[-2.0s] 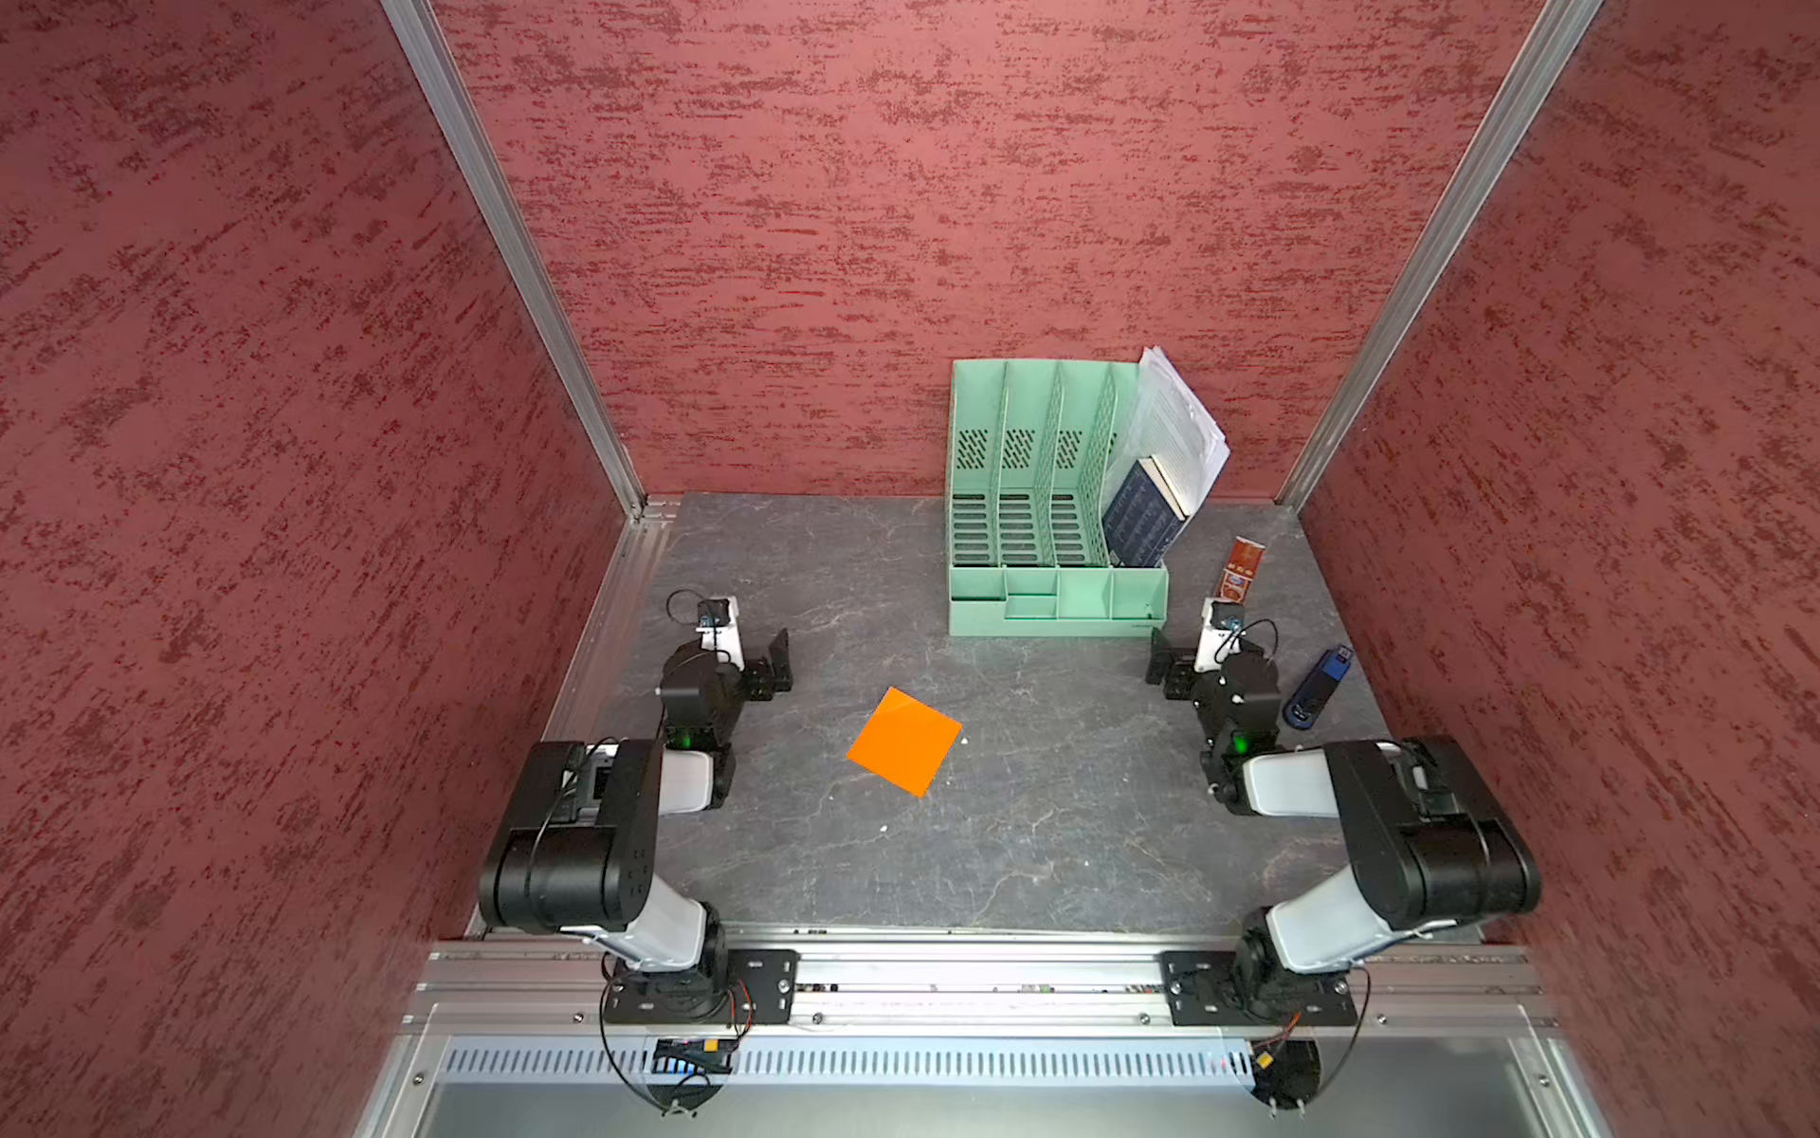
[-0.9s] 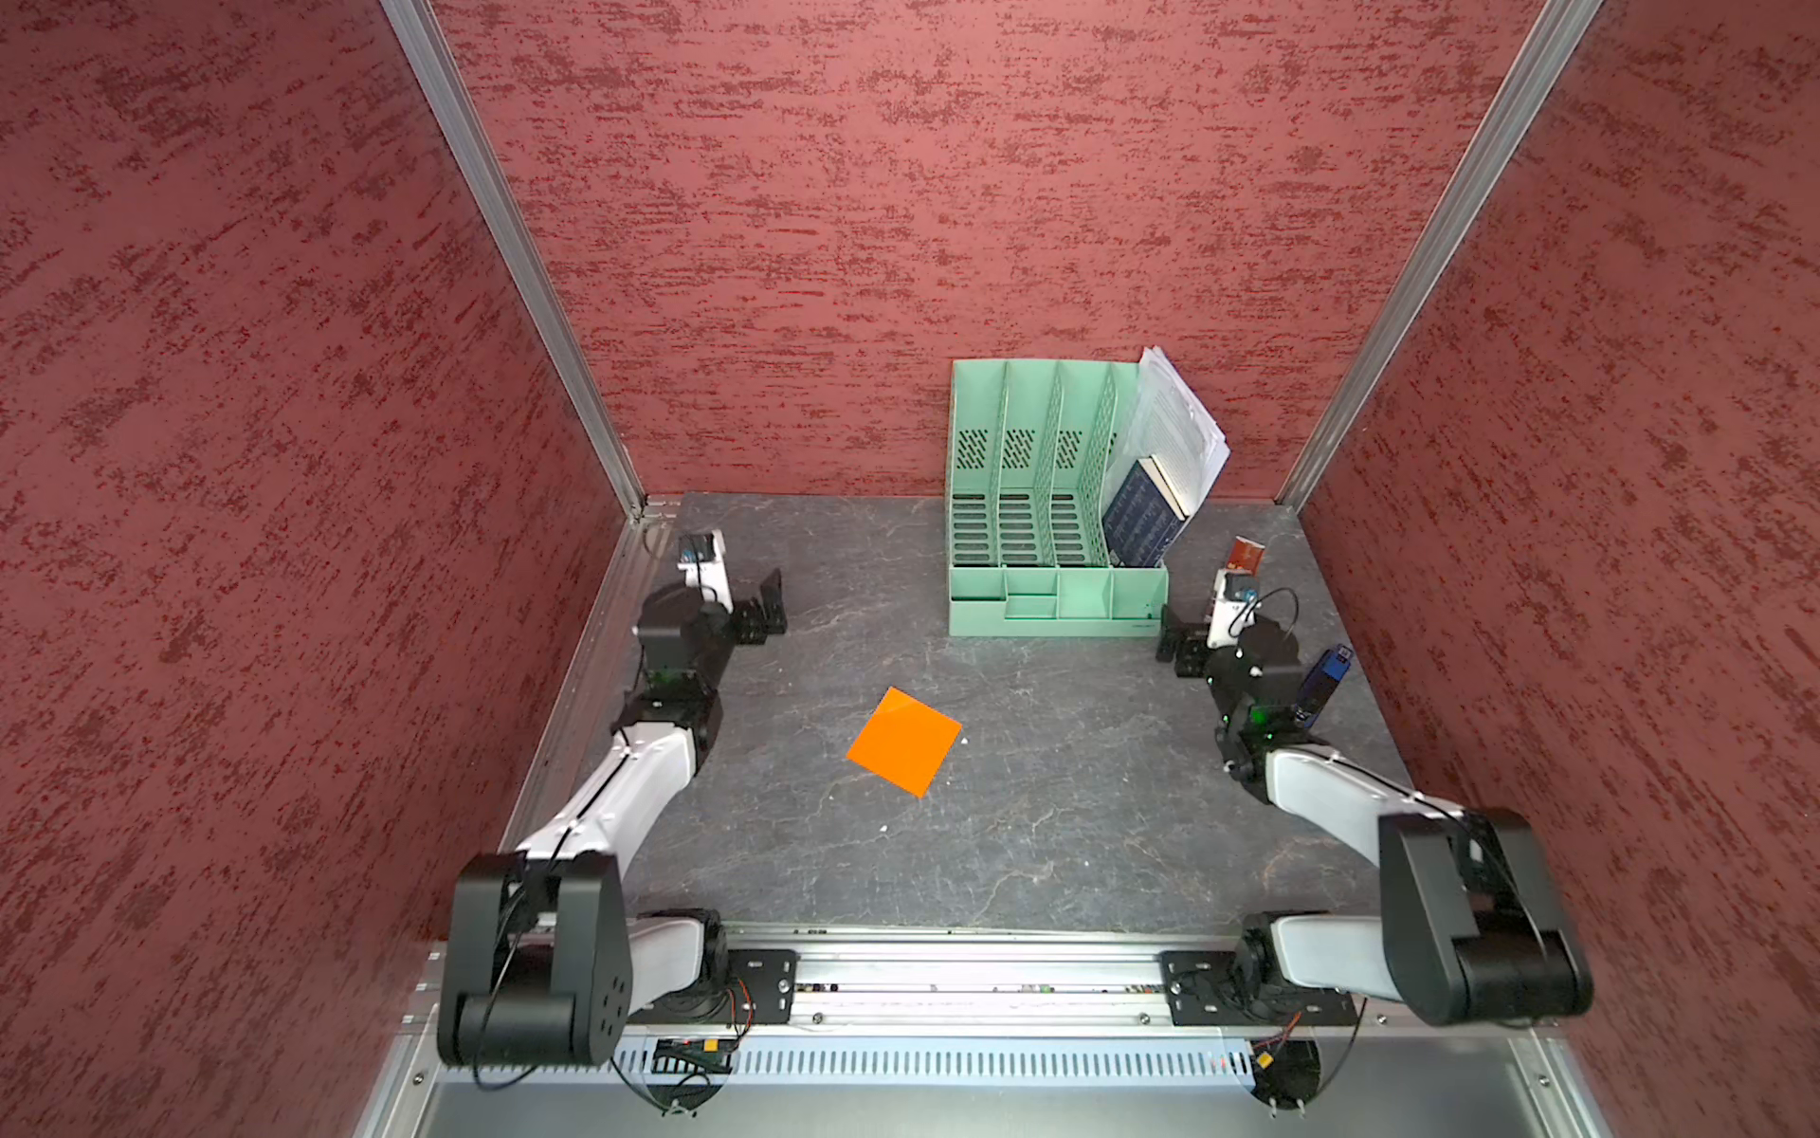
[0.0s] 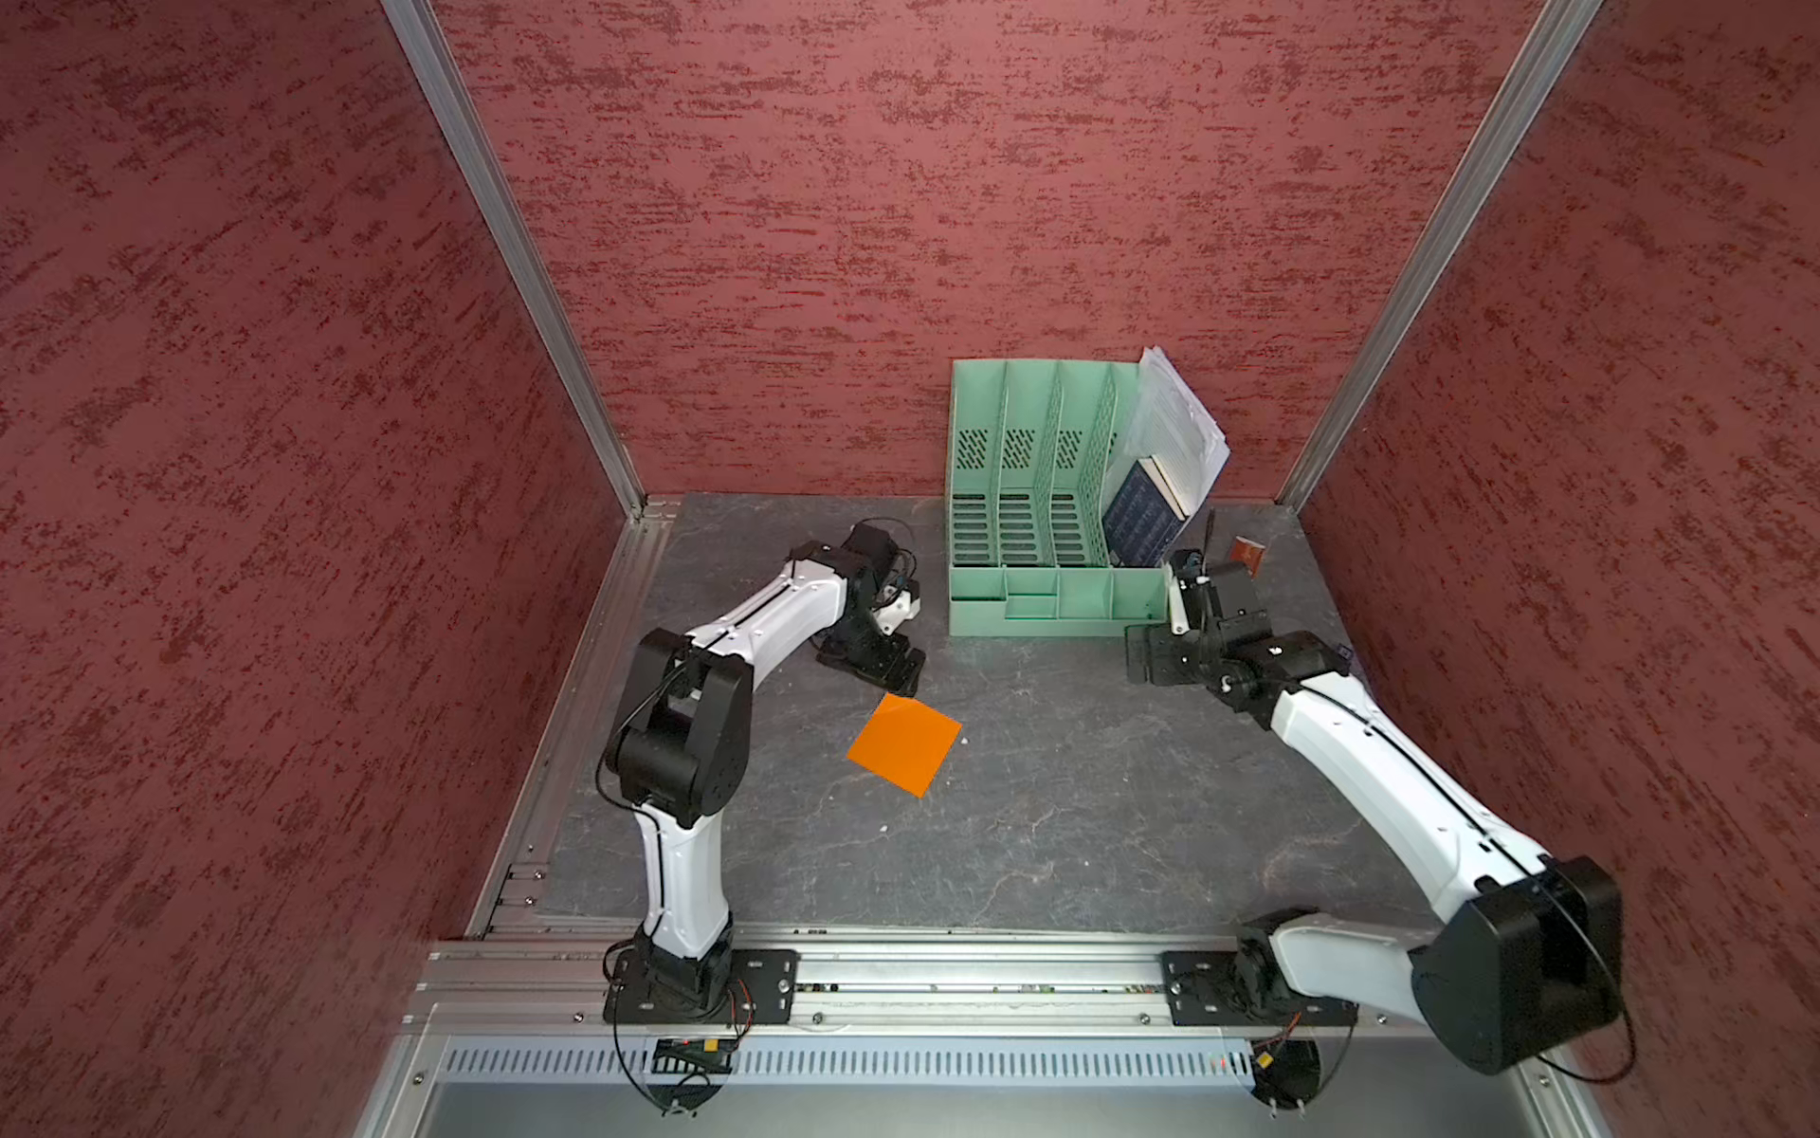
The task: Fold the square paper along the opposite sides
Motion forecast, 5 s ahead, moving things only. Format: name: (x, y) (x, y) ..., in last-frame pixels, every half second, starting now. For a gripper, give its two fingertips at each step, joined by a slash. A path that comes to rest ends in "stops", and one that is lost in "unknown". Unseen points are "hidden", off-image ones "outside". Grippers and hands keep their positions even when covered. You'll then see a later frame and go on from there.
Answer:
orange square paper: (904, 740) (904, 740) (904, 742) (906, 744) (916, 748) (941, 663) (1007, 615) (1018, 617) (1021, 615) (1027, 604) (1040, 600)
robot's left gripper: (859, 670)/(911, 693) (874, 673)/(917, 696) (887, 690)/(915, 706) (892, 697)/(906, 706) (898, 711)/(898, 711) (935, 632)/(935, 632) (969, 587)/(969, 588) (978, 589)/(978, 589) (978, 590)/(979, 592) (972, 566)/(1004, 631) (964, 538)/(993, 606)
robot's right gripper: (1131, 647)/(1204, 643) (1120, 658)/(1190, 653) (1120, 658)/(1190, 653) (1121, 658)/(1192, 653) (1122, 657)/(1193, 653) (1072, 639)/(1130, 629) (1046, 639)/(1071, 597) (1049, 640)/(1053, 607) (1052, 621)/(1052, 621) (1051, 624)/(1052, 623) (1079, 612)/(1079, 611)

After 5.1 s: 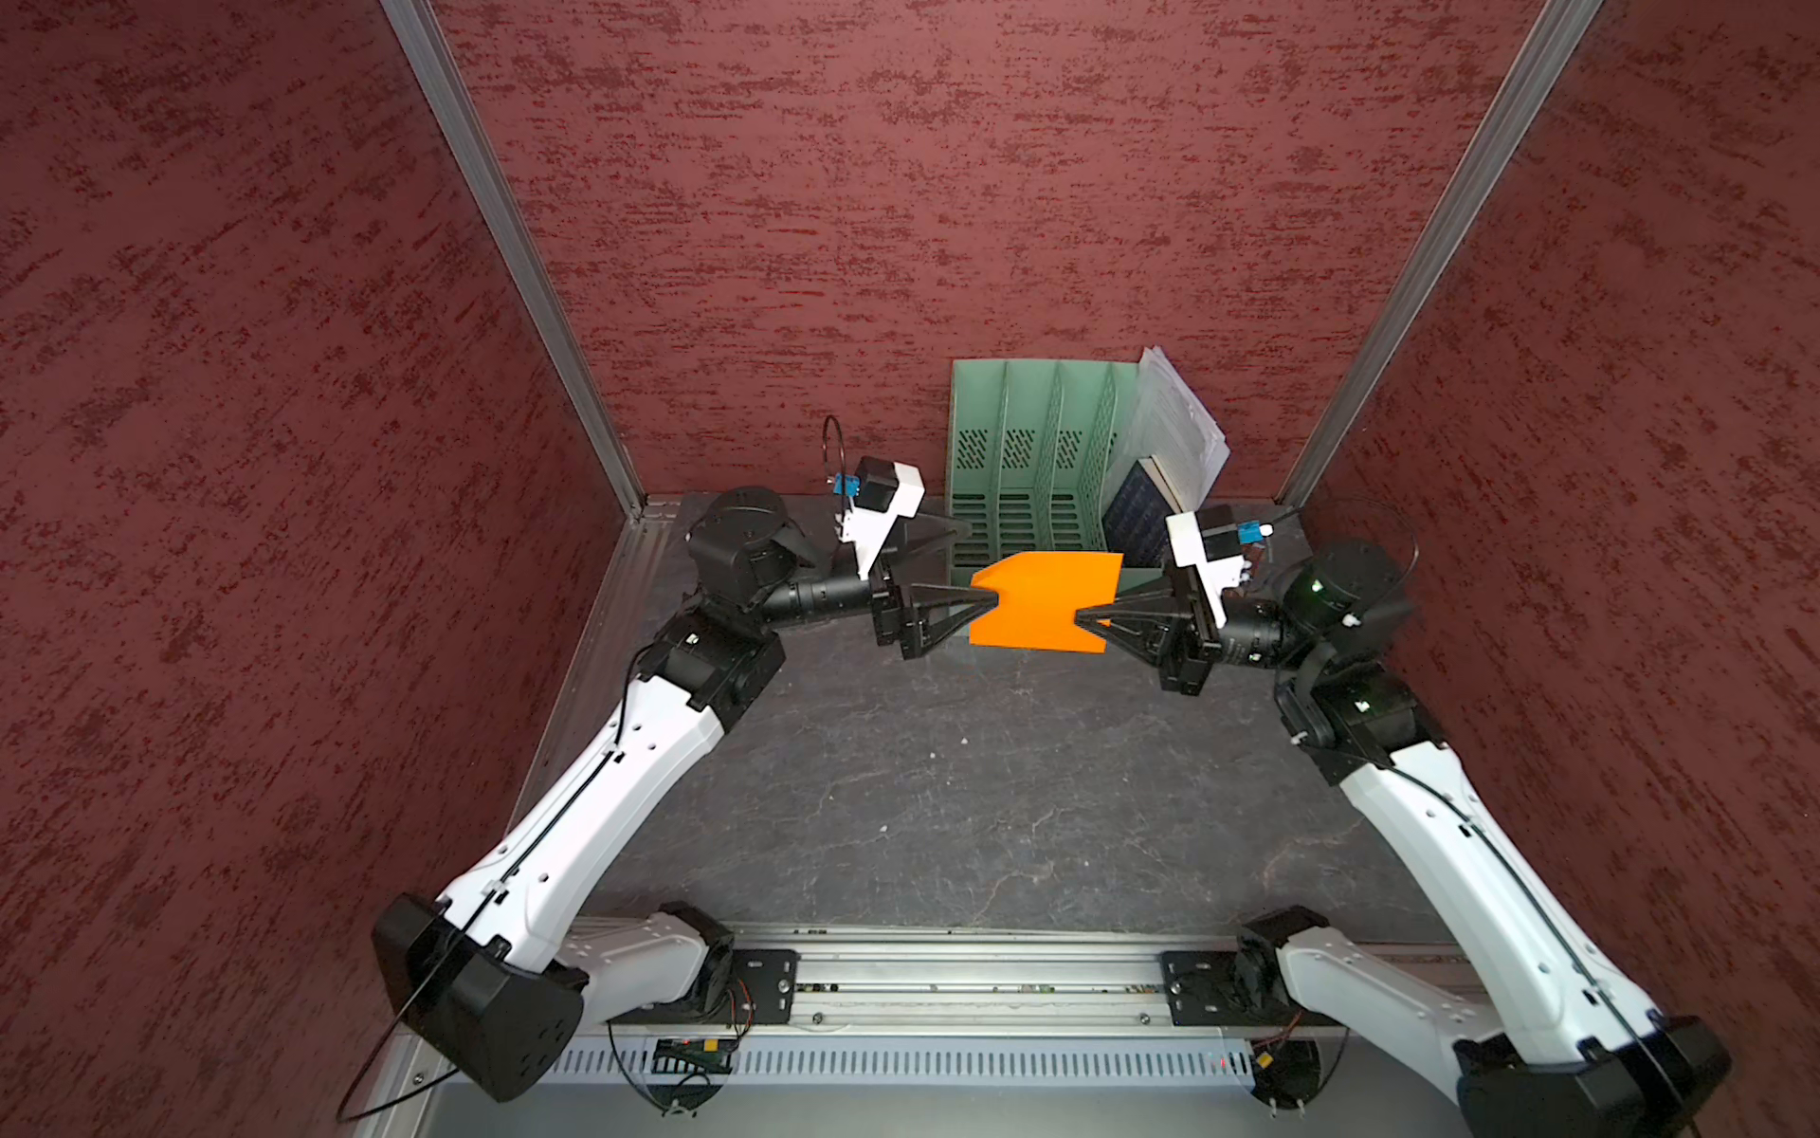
orange square paper: (1044, 600) (1041, 597) (1039, 597) (1038, 597) (1038, 597) (1038, 597) (1038, 597) (1029, 605) (1013, 620) (1018, 634) (1024, 617)
robot's left gripper: (970, 529)/(995, 598) (988, 544)/(999, 605) (996, 563)/(1002, 599) (1001, 570)/(1004, 588) (1002, 579)/(1002, 580) (996, 573)/(998, 583) (993, 578)/(993, 580) (993, 578)/(993, 580) (961, 609)/(961, 611) (969, 612)/(969, 613) (979, 585)/(979, 586)
robot's right gripper: (1075, 613)/(1075, 612) (1072, 613)/(1072, 612) (1072, 613)/(1072, 612) (1072, 614)/(1072, 613) (1072, 614)/(1072, 613) (1072, 614)/(1072, 613) (1072, 614)/(1072, 613) (1073, 652)/(1074, 588) (1099, 629)/(1106, 563) (1078, 605)/(1080, 550) (1073, 626)/(1071, 570)

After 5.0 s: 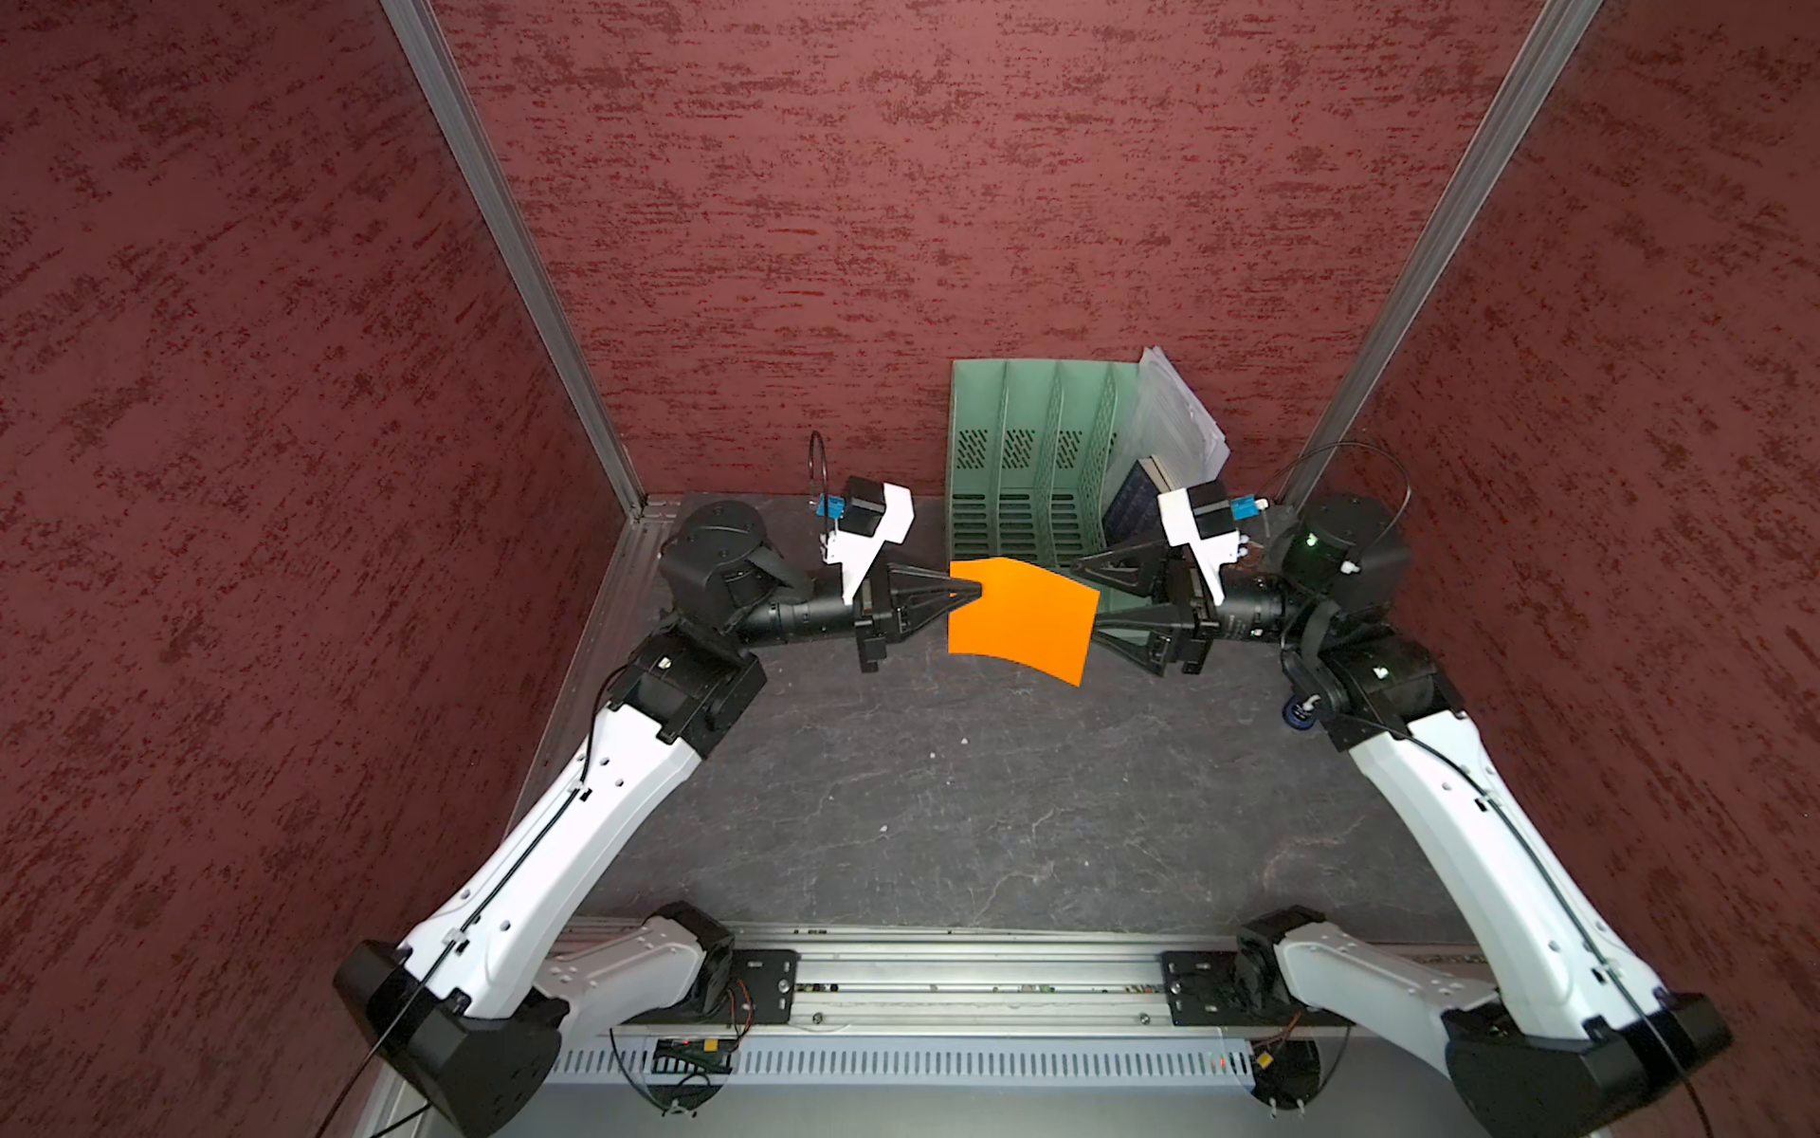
robot's left gripper: (979, 586)/(979, 587) (983, 573)/(984, 574) (985, 563)/(985, 564) (994, 557)/(994, 558) (1006, 564)/(1006, 565) (1017, 565)/(1017, 566) (1029, 571)/(1030, 572) stops
robot's right gripper: (1073, 625)/(1071, 569) (1071, 631)/(1065, 574) (1055, 637)/(1046, 578) (1046, 644)/(1036, 583) (1035, 640)/(1025, 582) (1025, 636)/(1016, 585) (1020, 634)/(1012, 593) stops

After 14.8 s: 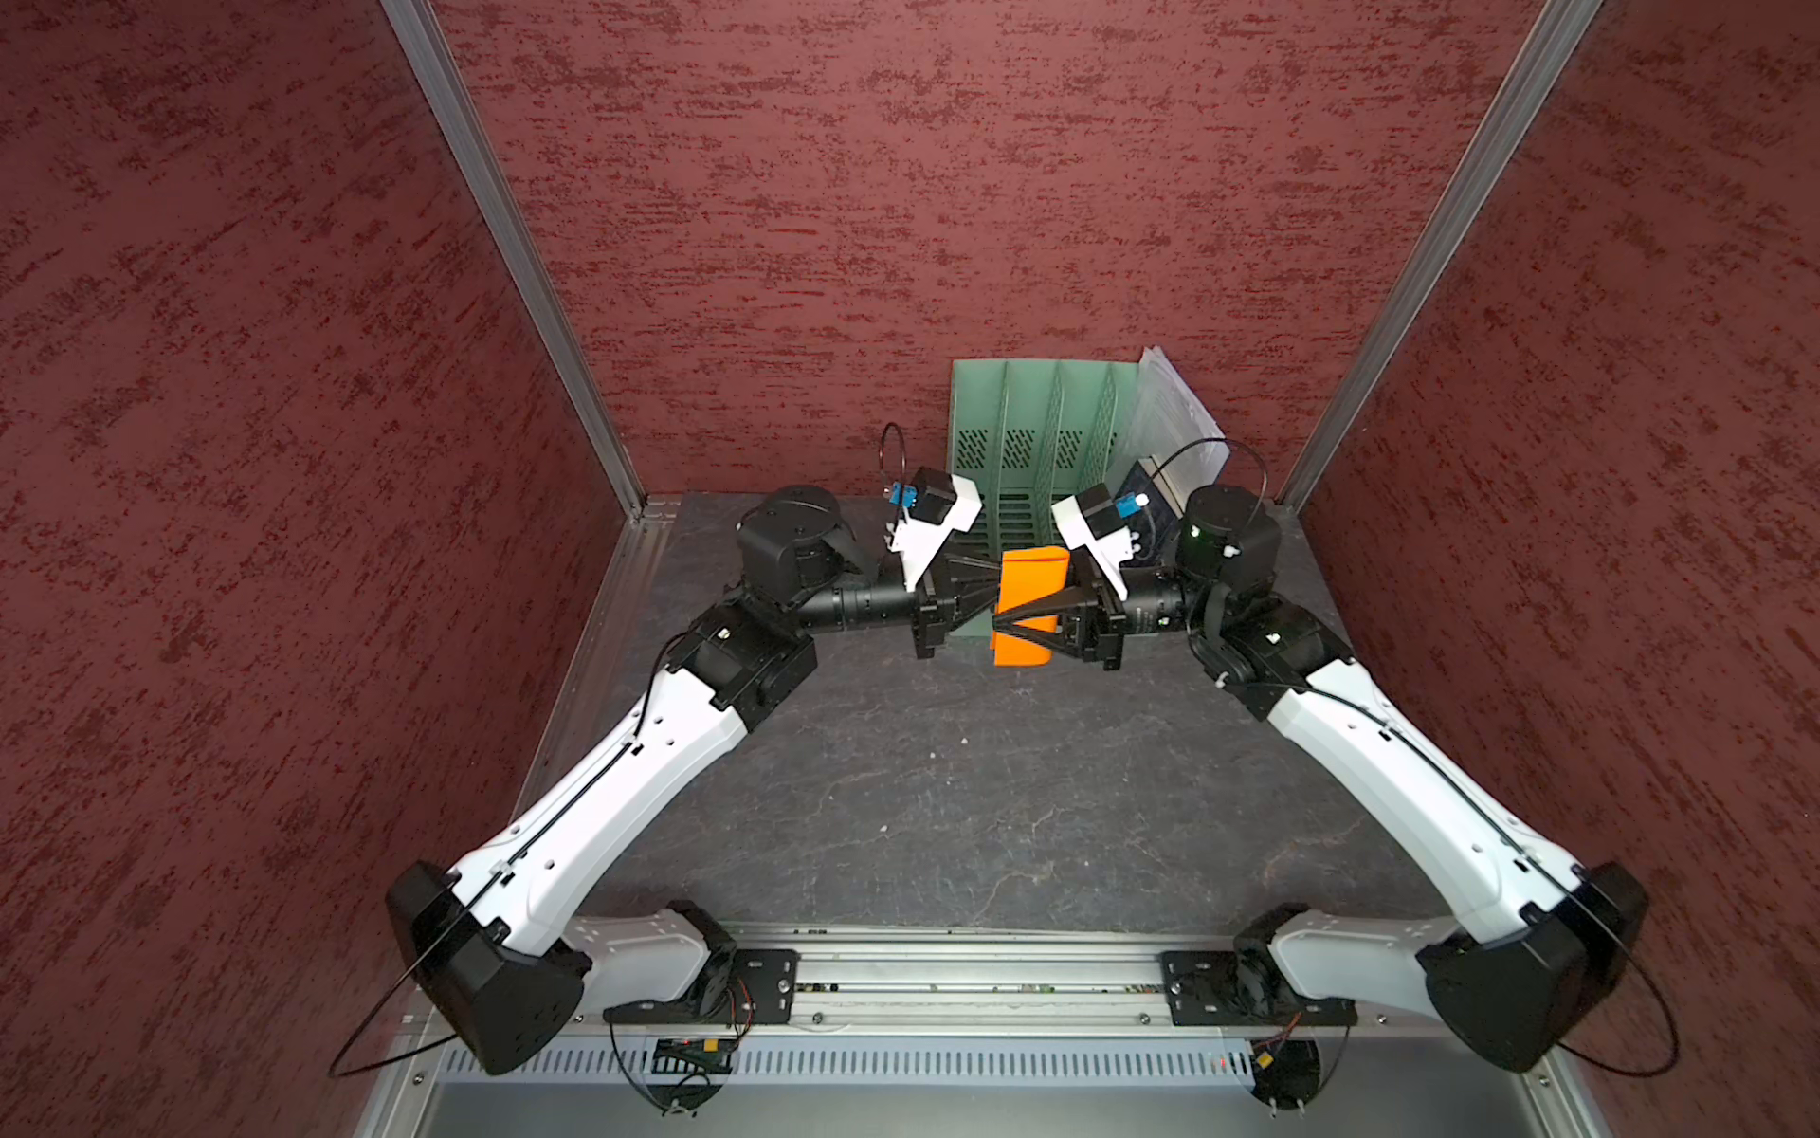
robot's left gripper: (1027, 578)/(1027, 579) (1027, 579)/(1027, 580) (1027, 579)/(1027, 580) (1024, 577)/(1025, 578) (1025, 574)/(1026, 575) (1026, 572)/(1026, 573) (1026, 573)/(1026, 574) (1026, 573)/(1026, 574) (1025, 574)/(1026, 575) (970, 517)/(1005, 584) (959, 528)/(993, 599)

